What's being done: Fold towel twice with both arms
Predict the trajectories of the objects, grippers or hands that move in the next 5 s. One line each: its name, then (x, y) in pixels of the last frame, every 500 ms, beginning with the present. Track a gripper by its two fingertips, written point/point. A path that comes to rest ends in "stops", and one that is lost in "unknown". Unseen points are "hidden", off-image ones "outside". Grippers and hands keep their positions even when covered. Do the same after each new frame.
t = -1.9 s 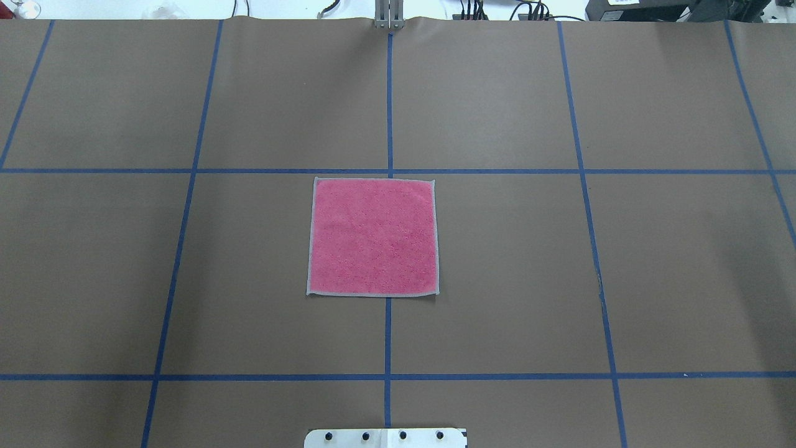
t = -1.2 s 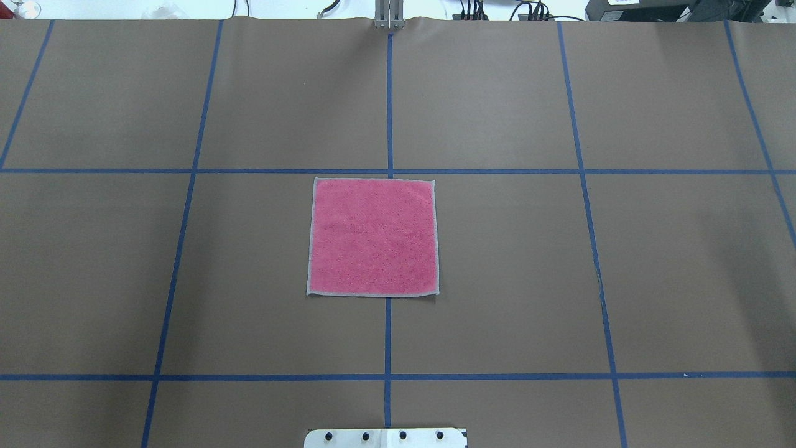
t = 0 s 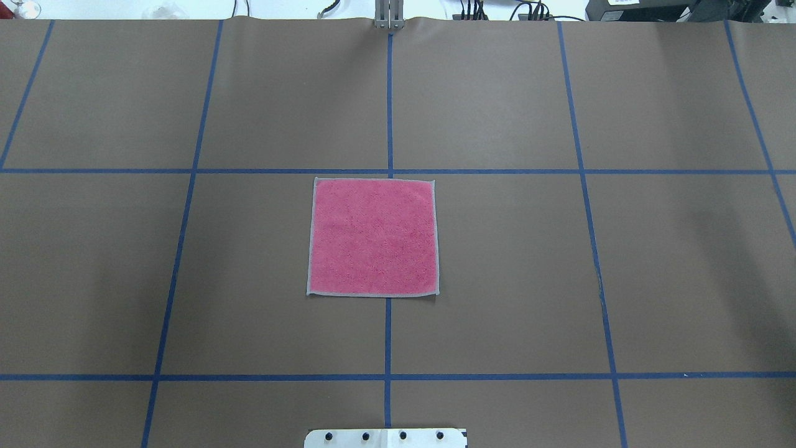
robot's left gripper: outside outside (47, 147)/(85, 151) (138, 163)/(179, 159) (206, 192)/(243, 166) (267, 223)/(298, 188) (281, 231)/(309, 194) stops
robot's right gripper: outside (735, 152)/(779, 151) (604, 164)/(647, 178) (521, 192)/(559, 216) (474, 208)/(504, 245) (444, 229)/(471, 269) (428, 252)/(451, 288) (431, 273)/(451, 300) (431, 277)/(446, 298) (430, 280)/(440, 295) (431, 282)/(437, 291)

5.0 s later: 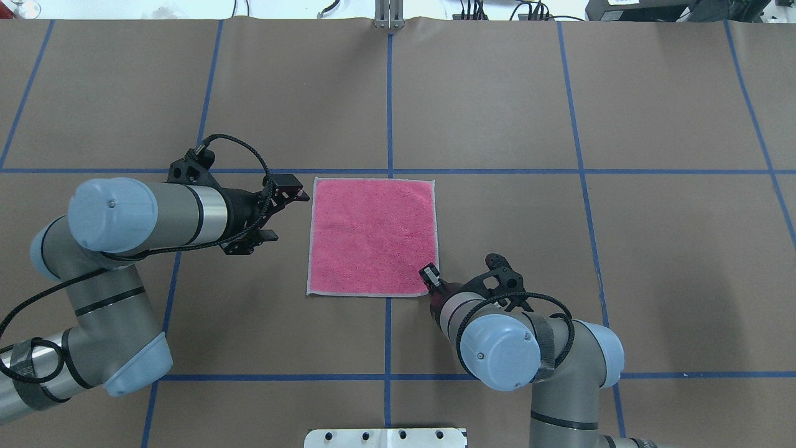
robot's left gripper: (277, 233)/(306, 197) (282, 239)/(311, 204) (305, 276)/(333, 243) (314, 294)/(336, 266) (311, 295)/(333, 269) stops

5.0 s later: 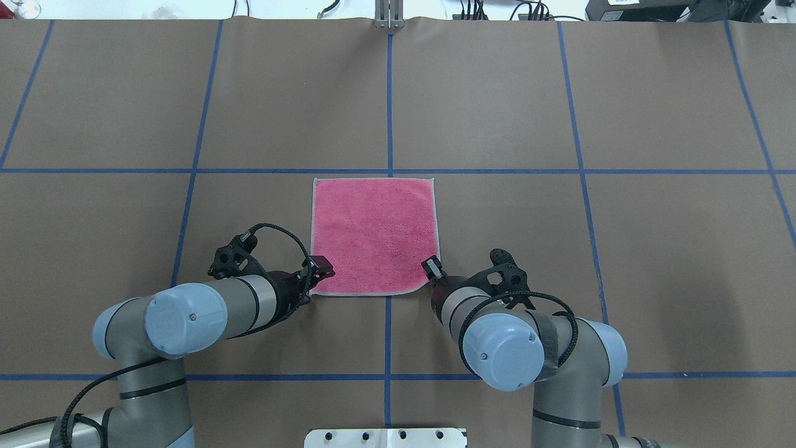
robot's left gripper: (309, 296)/(331, 271) (309, 296)/(332, 271) (313, 292)/(335, 268) (316, 288)/(335, 267) (316, 286)/(333, 269) (321, 284)/(329, 276) (322, 283)/(329, 277) (323, 282)/(328, 278) (328, 279)/(328, 279) stops

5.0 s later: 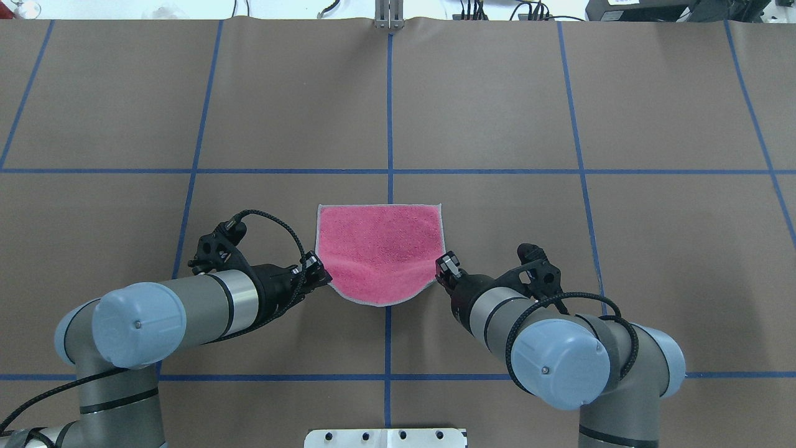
pink and grey towel: (379, 251) (380, 239) (381, 234) stops
robot's left gripper: (328, 275)/(328, 275) (329, 255)/(330, 255) (339, 234)/(339, 234) (333, 224)/(334, 224) (329, 222)/(329, 222) (325, 224)/(325, 224) (316, 228)/(330, 215) (303, 232)/(336, 203) (323, 230)/(356, 201) (332, 228)/(365, 200) (335, 210)/(367, 181)
robot's right gripper: (441, 275)/(442, 275) (444, 242)/(444, 242) (445, 226)/(445, 226) (446, 215)/(446, 215) (444, 212)/(444, 212) (445, 212)/(445, 212) (442, 197)/(450, 208) (437, 172)/(467, 207) (439, 171)/(471, 205) stops

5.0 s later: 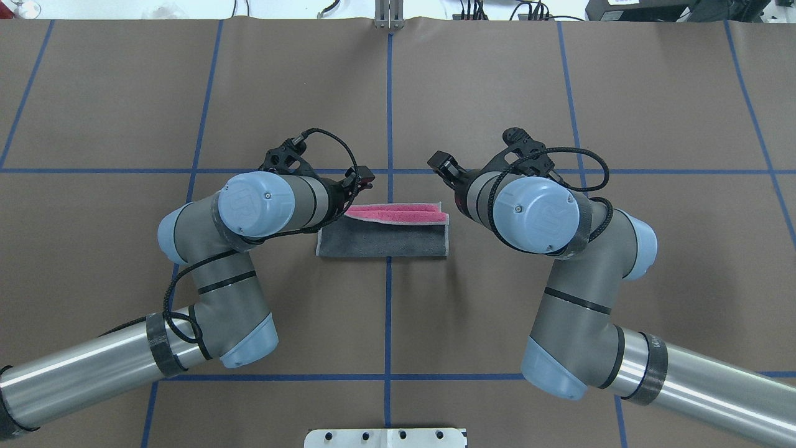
robot's left gripper: (336, 214)/(368, 185) (329, 181)/(359, 150) (328, 188)/(362, 159) (300, 203)/(336, 175) (301, 220)/(335, 194) (308, 258)/(339, 234) (313, 254)/(337, 235) (317, 251)/(340, 232) (316, 252)/(340, 233) stops
robot's right gripper: (440, 169)/(473, 202) (441, 169)/(474, 202) (449, 170)/(484, 201) (482, 163)/(522, 188) (517, 152)/(561, 171) (573, 148)/(620, 154) (586, 147)/(633, 151) stops

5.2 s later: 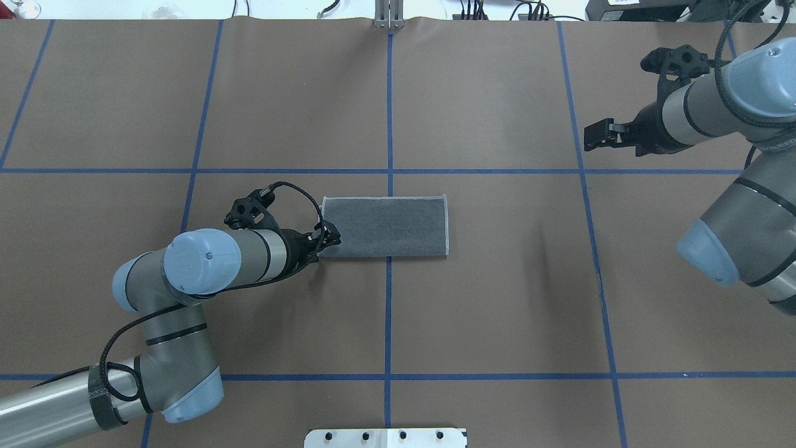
pink and grey towel: (383, 227) (383, 227) (377, 226) (371, 226) (362, 226) (349, 228) (345, 229) (355, 228) stops
robot's left gripper: (315, 257)/(339, 239) (322, 250)/(333, 241) (322, 247)/(331, 240) (320, 234)/(320, 233) (277, 210)/(278, 209) (278, 209)/(278, 209) (331, 223)/(332, 223) (373, 218)/(373, 218) (381, 217)/(381, 217) (375, 217)/(401, 209) (321, 200)/(370, 197)
robot's right gripper: (587, 146)/(634, 151) (587, 146)/(634, 151) (586, 146)/(633, 150) (587, 146)/(634, 150) (588, 146)/(635, 150) (588, 146)/(635, 151) (588, 146)/(635, 150) (588, 146)/(636, 151) (589, 146)/(636, 151) (592, 144)/(639, 149) (652, 137)/(701, 138)

